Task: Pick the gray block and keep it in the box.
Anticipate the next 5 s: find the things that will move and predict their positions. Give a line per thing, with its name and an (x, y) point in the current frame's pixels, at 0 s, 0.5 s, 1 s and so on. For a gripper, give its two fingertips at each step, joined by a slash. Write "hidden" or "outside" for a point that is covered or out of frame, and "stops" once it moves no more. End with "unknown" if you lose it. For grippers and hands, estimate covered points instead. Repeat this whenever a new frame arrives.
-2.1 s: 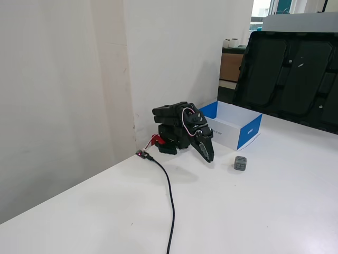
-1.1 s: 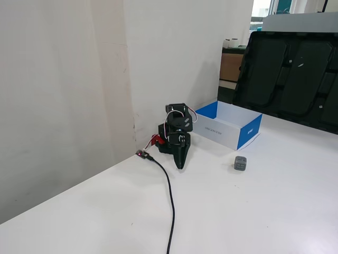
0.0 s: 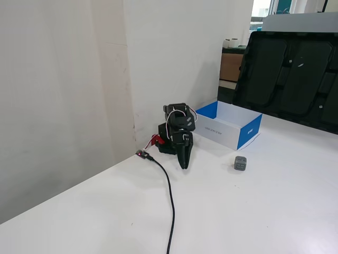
gripper: (188, 171)/(187, 171) (206, 167)/(208, 165) (218, 162)/(222, 158) (219, 162)/(225, 156) (224, 158)/(234, 150) (225, 158)/(233, 152) (221, 157)/(230, 152) (220, 155)/(229, 150) (220, 152)/(230, 148) (222, 150)/(234, 146) (224, 151)/(247, 146)

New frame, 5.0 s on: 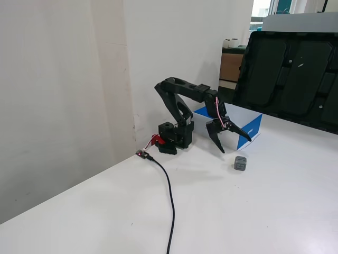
gray block: (240, 164) (240, 164) (240, 164) (239, 164) (237, 162) (243, 145) (245, 113) (234, 103) hidden hidden hidden
gripper: (224, 151)/(248, 146) (225, 156)/(251, 154) (226, 162)/(250, 162) (227, 164)/(247, 165) (229, 164)/(236, 165) (239, 152)/(247, 151) (241, 116)/(247, 113) (228, 112)/(235, 107) (236, 112)/(237, 112) (242, 124)/(242, 124) (223, 149)/(223, 149)

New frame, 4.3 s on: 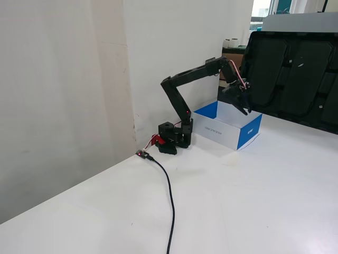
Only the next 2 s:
gripper: (245, 114)/(245, 114) (230, 142)/(230, 142) (221, 153)/(221, 153) (218, 157)/(218, 157) (215, 159)/(215, 159)

